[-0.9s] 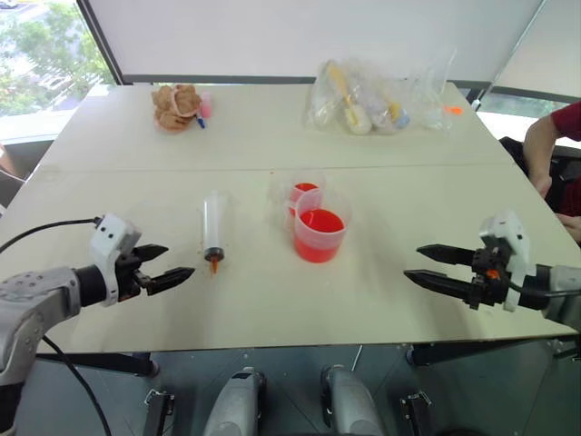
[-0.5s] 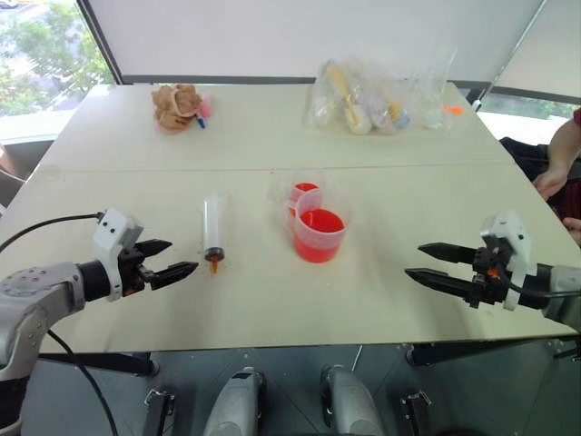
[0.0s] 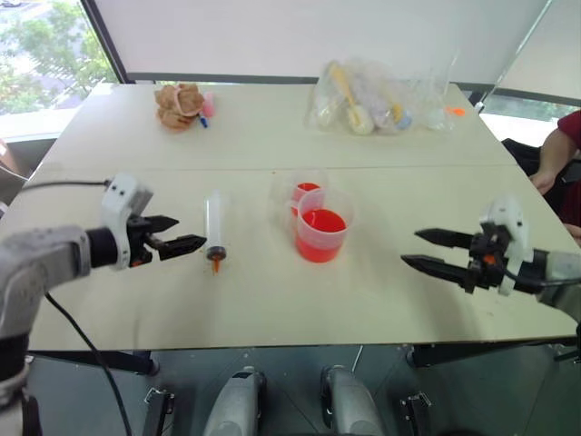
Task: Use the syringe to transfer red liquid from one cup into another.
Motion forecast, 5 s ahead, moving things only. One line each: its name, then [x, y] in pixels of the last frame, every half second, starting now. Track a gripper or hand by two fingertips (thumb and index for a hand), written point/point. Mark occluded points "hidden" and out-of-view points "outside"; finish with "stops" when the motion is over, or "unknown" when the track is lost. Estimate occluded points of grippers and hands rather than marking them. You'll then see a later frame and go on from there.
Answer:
clear syringe with orange tip: [212, 229] [212, 229] [224, 215] [284, 148] [319, 143] [340, 161] [340, 180] [338, 187] [338, 189] [338, 186] [340, 183]
left gripper: [207, 239]/[180, 222] [216, 211]/[196, 193] [239, 201]/[215, 193] [305, 127]/[279, 120] [342, 123]/[316, 109] [365, 146]/[337, 129] [363, 173]/[338, 154] [360, 183]/[336, 163] [360, 186]/[335, 166] stops
right gripper: [400, 257]/[414, 233] [354, 220]/[361, 180] [352, 212]/[362, 172] [407, 153]/[432, 128] [421, 112]/[452, 88] [394, 119]/[423, 91] [363, 140]/[387, 107] [354, 147]/[369, 121] [350, 144]/[353, 137] [351, 136]/[358, 125] [355, 129]/[371, 109]
human hand on the left: [538, 191]/[532, 193] [539, 188]/[530, 189] [543, 190]/[536, 191] outside outside outside [558, 202]/[551, 205] [561, 203]/[554, 210] [564, 208]/[557, 216] stops
human hand on the right: [565, 226]/[574, 239] outside outside outside outside outside outside outside [563, 215]/[569, 225] [563, 215]/[572, 228] outside

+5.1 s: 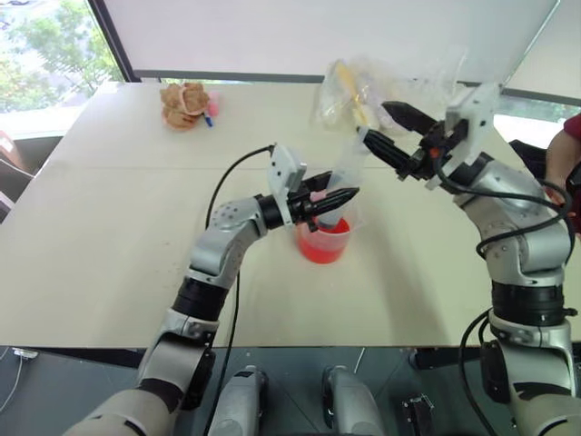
clear syringe with orange tip: [342, 183] [343, 176] [345, 70] [325, 118] [329, 137] [324, 136] [322, 138] [320, 142] [321, 135] [316, 111] [256, 128]
left gripper: [360, 190]/[335, 171] [359, 181]/[334, 163] [367, 63]/[333, 48] [344, 114]/[319, 101] [348, 136]/[324, 120] [341, 136]/[318, 121] [340, 135]/[316, 121] [339, 135]/[315, 121] [340, 126]/[315, 112] [338, 95]/[310, 82] [275, 108]/[251, 98]
right gripper: [358, 129]/[381, 104] [473, 101]/[492, 99] [399, 151]/[424, 136] [389, 118]/[415, 98] [359, 89]/[382, 63] [342, 80]/[350, 67] [337, 86]/[340, 77] [332, 97]/[336, 88] [331, 105]/[340, 94] [340, 140]/[366, 114] [359, 175]/[378, 140]
human hand on the left: [565, 205]/[557, 213] outside [567, 200]/[554, 202] [567, 198]/[554, 200] [562, 197]/[548, 197] [563, 198]/[548, 198] [560, 197]/[545, 196] [553, 195]/[542, 194] [547, 186]/[539, 188] [532, 174]/[522, 168] [535, 174]/[525, 172]
human hand on the right: outside outside outside outside [572, 233]/[578, 243] [573, 235]/[579, 244] [572, 232]/[578, 242] [569, 228]/[576, 239] [562, 213]/[569, 228] [567, 209]/[573, 226] outside

